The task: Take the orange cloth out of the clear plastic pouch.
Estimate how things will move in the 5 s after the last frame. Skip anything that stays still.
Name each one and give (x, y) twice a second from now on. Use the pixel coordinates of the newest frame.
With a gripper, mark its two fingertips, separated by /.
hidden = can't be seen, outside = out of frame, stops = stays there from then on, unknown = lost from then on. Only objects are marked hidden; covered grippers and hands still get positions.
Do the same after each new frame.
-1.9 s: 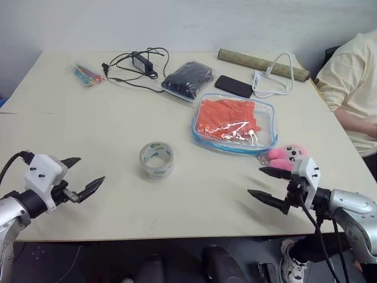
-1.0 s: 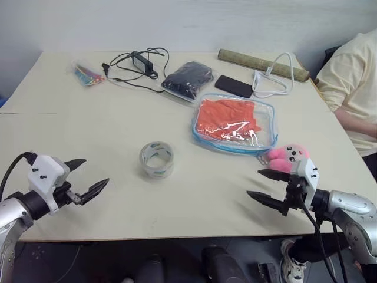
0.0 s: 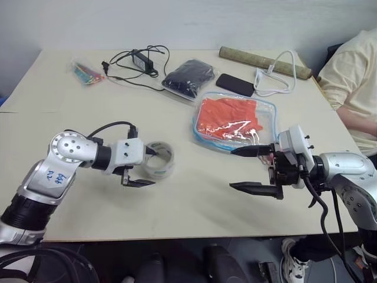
clear tape roll: (158, 160) (151, 157) (124, 160) (25, 180) (24, 187) (25, 186) hidden hidden hidden hidden hidden
clear plastic pouch with blue trim: (236, 123) (236, 123) (233, 122) (234, 122) (231, 122) (232, 122) (227, 121) (227, 121) (220, 124) (188, 144) (179, 148)
orange cloth: (228, 118) (228, 118) (226, 117) (225, 117) (223, 117) (224, 116) (219, 116) (219, 115) (211, 119) (179, 140) (171, 143)
pink plush keychain: (290, 158) hidden (289, 157) (288, 157) (286, 158) (287, 157) (284, 155) (284, 155) (281, 155) (268, 155) (256, 160)
left gripper: (158, 154)/(156, 183) (159, 163)/(161, 173) (131, 166)/(135, 175) (41, 183)/(49, 187) (34, 184)/(47, 191) (31, 163)/(59, 188) (104, 169)/(116, 204) (104, 163)/(117, 198) (106, 161)/(120, 195) (96, 169)/(112, 201) (97, 172)/(113, 205)
right gripper: (230, 152)/(229, 185) (229, 150)/(226, 181) (223, 146)/(220, 178) (194, 146)/(196, 178) (191, 144)/(194, 175) (202, 135)/(198, 163) (198, 126)/(187, 149) (198, 131)/(192, 143) (191, 143)/(189, 146) (164, 165)/(162, 169) (154, 163)/(152, 172)

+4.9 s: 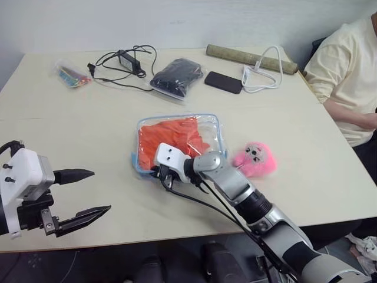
clear plastic pouch with blue trim: (179, 148) (180, 149) (183, 150) (186, 149) (189, 149) (188, 149) stops
orange cloth: (171, 142) (171, 144) (174, 144) (177, 144) (180, 143) (179, 143) stops
pink plush keychain: (256, 160) (256, 162) (260, 163) (263, 160) (266, 157) (222, 180) (194, 194) (192, 194) (192, 193) (190, 189) (150, 186)
left gripper: (95, 173)/(111, 206) (108, 166)/(121, 199) (126, 167)/(136, 199) (130, 164)/(139, 197) (134, 160)/(143, 195) (137, 160)/(145, 195) (147, 167)/(155, 201) (166, 163)/(172, 195) (180, 169)/(186, 197) (188, 181)/(191, 193) (149, 186)/(150, 189)
right gripper: (151, 169)/(150, 174) (166, 143)/(159, 166) (280, 129)/(265, 142) (275, 141)/(266, 149) (269, 152)/(267, 156) (227, 171)/(225, 177) (194, 178)/(194, 194) (201, 153)/(204, 181) (215, 149)/(219, 174) (223, 156)/(226, 166) (226, 160)/(227, 163)

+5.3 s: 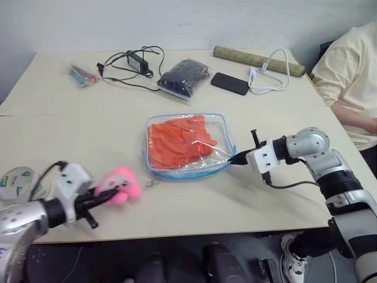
clear tape roll: (24, 187) (24, 187) (25, 187) (27, 184) (29, 182) (32, 181) (32, 181) (32, 180) (29, 183) (24, 187) (22, 190)
clear plastic pouch with blue trim: (188, 146) (186, 146) (186, 147) (190, 147) (192, 147) (194, 146) (193, 144) (193, 142) (194, 139) (185, 137) (180, 137)
orange cloth: (180, 141) (177, 142) (178, 143) (181, 143) (183, 142) (185, 141) (183, 140) (183, 138) (184, 135) (177, 136) (173, 137)
pink plush keychain: (118, 186) (100, 179) (105, 183) (109, 180) (112, 181) (114, 179) (115, 179) (120, 179) (131, 179) (128, 179) (125, 180)
left gripper: (117, 188)/(118, 190) (91, 180)/(101, 188) (92, 178)/(112, 197) (138, 154)/(147, 187) (163, 150)/(168, 175) (171, 158)/(173, 169) (174, 160)/(175, 162) (176, 152)/(178, 154) (186, 146)/(188, 149) (182, 152)/(184, 154) (179, 154)/(181, 156)
right gripper: (227, 160)/(229, 163) (228, 157)/(231, 170) (232, 154)/(239, 182) (238, 159)/(243, 187) (234, 165)/(238, 195) (232, 166)/(236, 192) (224, 163)/(223, 178) (210, 151)/(204, 160) (204, 141)/(196, 163) (183, 136)/(182, 162) (174, 137)/(175, 159)

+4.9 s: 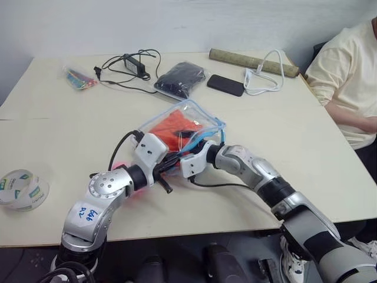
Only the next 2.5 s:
clear plastic pouch with blue trim: (180, 137) (181, 140) (183, 138) (184, 138) (185, 144) (186, 150)
orange cloth: (173, 137) (174, 138) (184, 143) (198, 146) (234, 137) (270, 128)
pink plush keychain: (125, 180) (125, 180) (127, 181) (129, 182) (133, 186) (136, 191)
left gripper: (180, 153)/(181, 156) (178, 154)/(180, 157) (174, 147)/(176, 149) (169, 146)/(171, 149) (170, 160)/(172, 162) (171, 173)/(173, 175)
right gripper: (173, 133)/(174, 160) (178, 152)/(177, 156) (187, 153)/(186, 156) (200, 153)/(199, 156) (235, 145)/(234, 148) (270, 137)/(270, 140)

